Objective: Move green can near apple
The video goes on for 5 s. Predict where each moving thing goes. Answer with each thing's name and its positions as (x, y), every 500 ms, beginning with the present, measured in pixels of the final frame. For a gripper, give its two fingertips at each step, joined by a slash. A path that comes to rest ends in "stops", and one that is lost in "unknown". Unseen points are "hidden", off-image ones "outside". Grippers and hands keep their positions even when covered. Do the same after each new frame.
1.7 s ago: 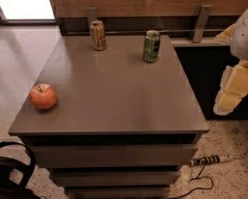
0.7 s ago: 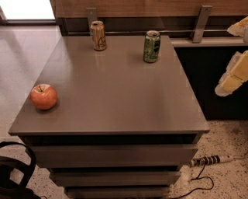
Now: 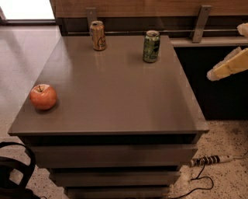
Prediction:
robot gripper: (210, 76)/(239, 28) (192, 62)/(227, 23) (182, 56)/(217, 23) (174, 53)/(209, 24) (164, 52)/(197, 27) (155, 51)/(185, 30) (149, 51)/(176, 31) (146, 51)/(172, 33) (143, 49)/(166, 33) (141, 45)/(156, 34) (143, 43)/(151, 36)

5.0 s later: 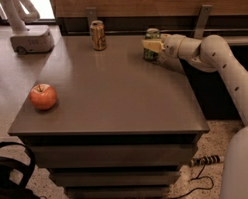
green soda can: (152, 44) (150, 44) (149, 44) (147, 44) (145, 43) (137, 49) (126, 58) (111, 68) (98, 78) (86, 83) (78, 87)
robot gripper: (143, 43)/(151, 36) (142, 43)/(150, 36) (140, 42)/(148, 36) (138, 42)/(146, 35) (136, 42)/(144, 34) (127, 49)/(136, 39) (115, 59)/(124, 47) (99, 70)/(109, 56) (86, 81)/(96, 65) (74, 87)/(82, 69) (66, 90)/(75, 72)

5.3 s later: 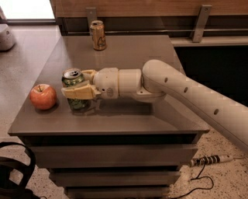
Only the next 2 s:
robot gripper: (63, 91)/(72, 74) (61, 93)/(70, 75) (60, 93)/(69, 76) (59, 96)/(69, 75) (56, 102)/(70, 72)

